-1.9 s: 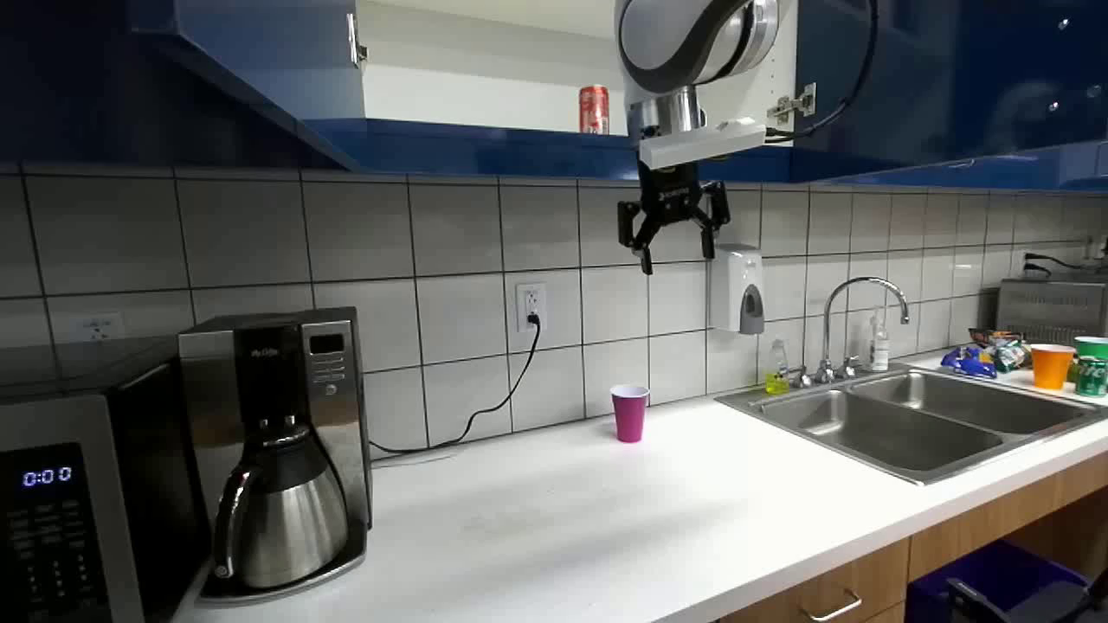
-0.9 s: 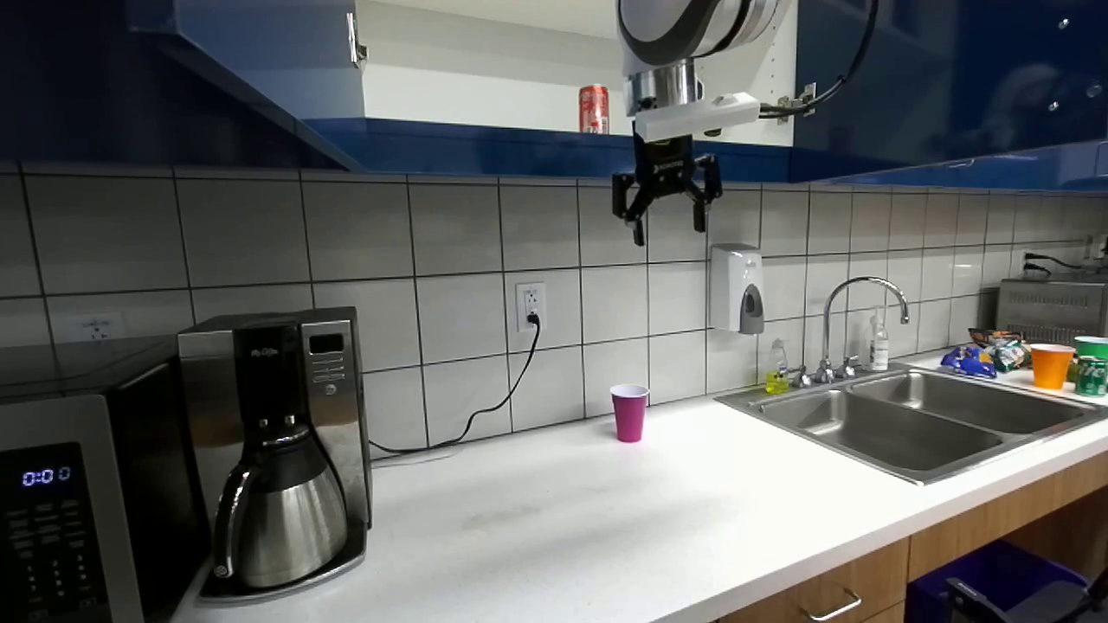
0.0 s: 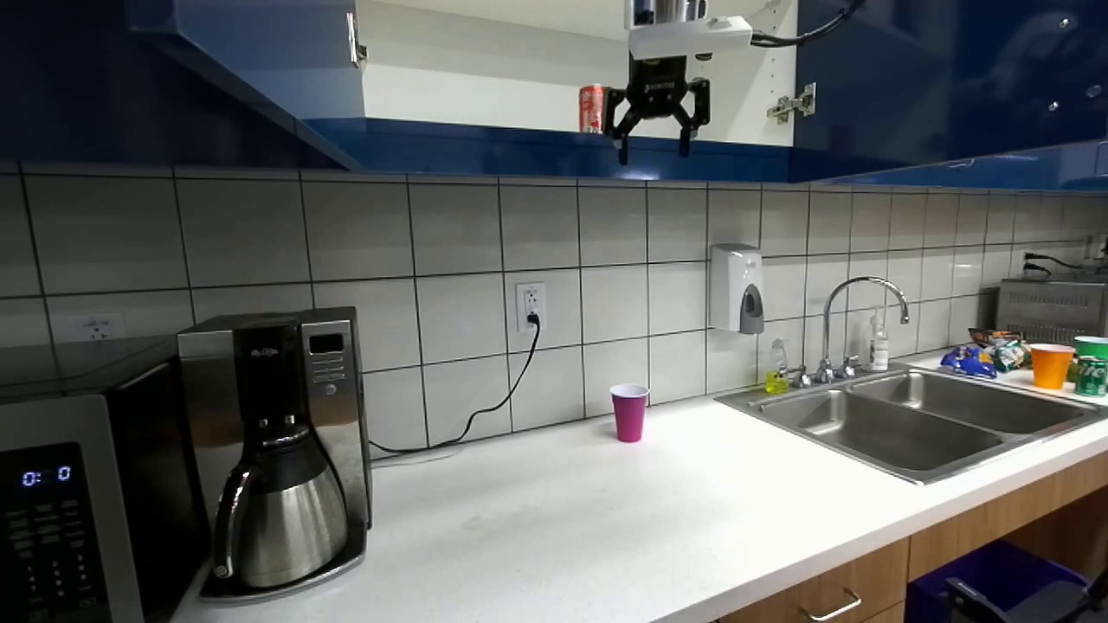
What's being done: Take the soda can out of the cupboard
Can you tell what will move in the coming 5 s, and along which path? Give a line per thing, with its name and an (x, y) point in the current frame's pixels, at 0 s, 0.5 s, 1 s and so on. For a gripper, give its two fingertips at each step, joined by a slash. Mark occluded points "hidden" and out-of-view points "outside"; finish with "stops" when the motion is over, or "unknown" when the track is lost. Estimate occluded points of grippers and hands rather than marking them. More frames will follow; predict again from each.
gripper: (681, 155)/(626, 164) (687, 112)/(632, 118) (677, 95)/(624, 101) (660, 97)/(610, 103) (642, 103)/(595, 108) (627, 109)/(581, 113) (614, 112)/(569, 116) (610, 119)/(566, 122) (606, 123)/(572, 125) (599, 124)/(570, 126) (592, 104)/(562, 105)

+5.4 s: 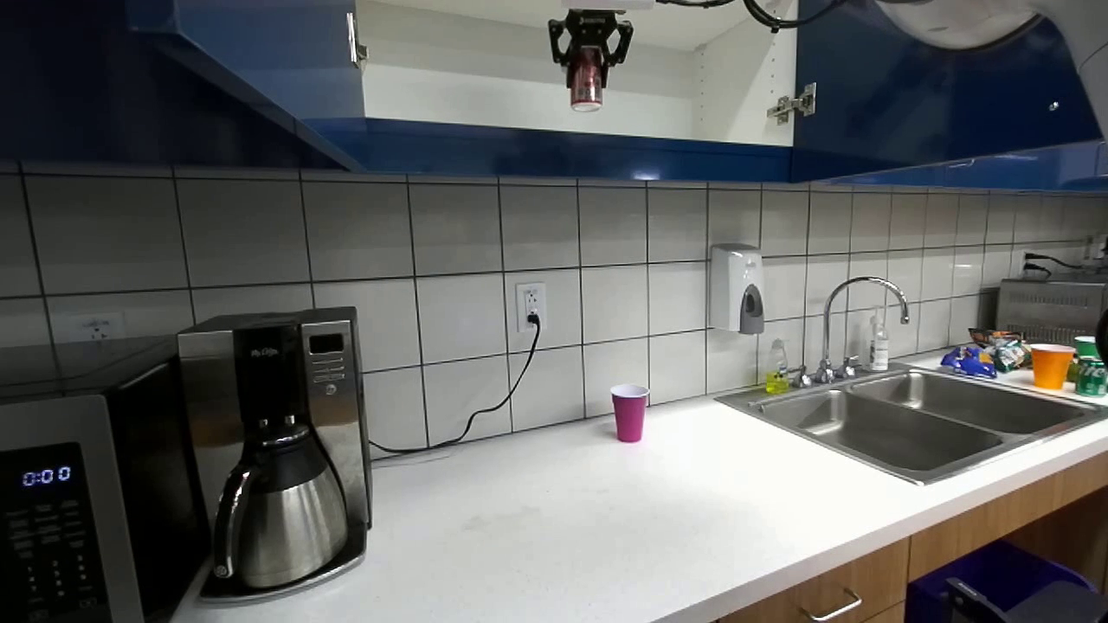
red soda can: (585, 80) (604, 67) (627, 69) (655, 104) (664, 169) (659, 245) (654, 318) (654, 366) (653, 407) (646, 430) (641, 453)
gripper: (602, 84)/(572, 85) (618, 65)/(586, 67) (642, 69)/(607, 73) (674, 107)/(637, 112) (681, 177)/(645, 183) (677, 264)/(644, 270) (669, 324)/(637, 330) (669, 377)/(638, 384) (663, 409)/(634, 417) (652, 430)/(623, 438) (653, 455)/(625, 463)

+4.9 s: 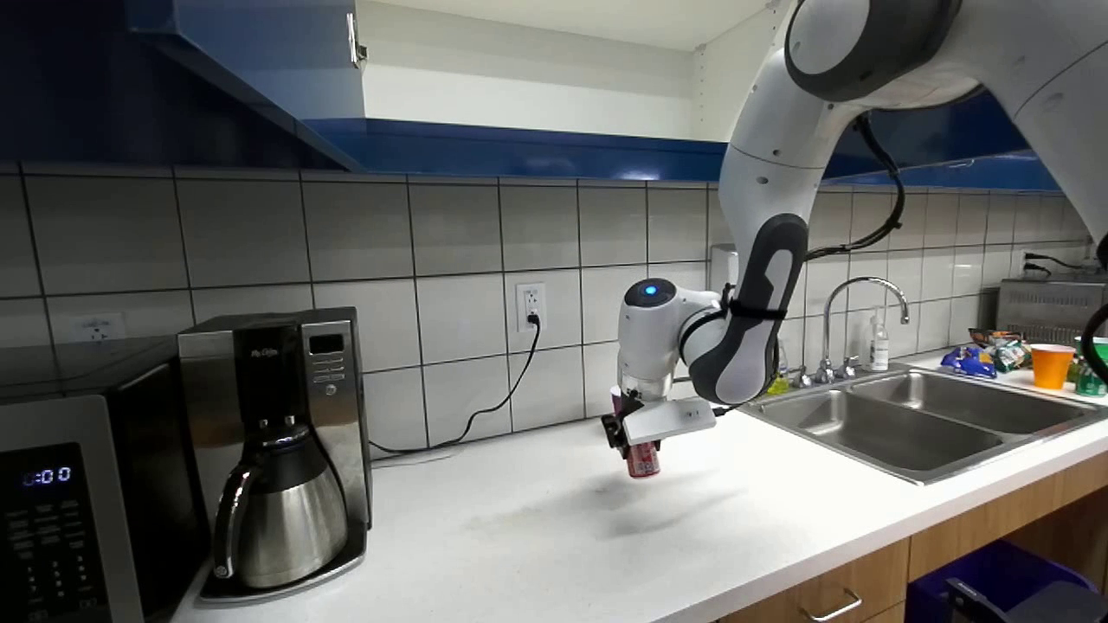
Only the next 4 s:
gripper: (653, 448)/(625, 456) (650, 463)/(622, 471) (642, 454)/(614, 460) (643, 461)/(615, 467) (647, 464)/(613, 471) (657, 450)/(612, 458) (681, 432)/(633, 439) (688, 416)/(638, 423) (680, 378)/(629, 387)

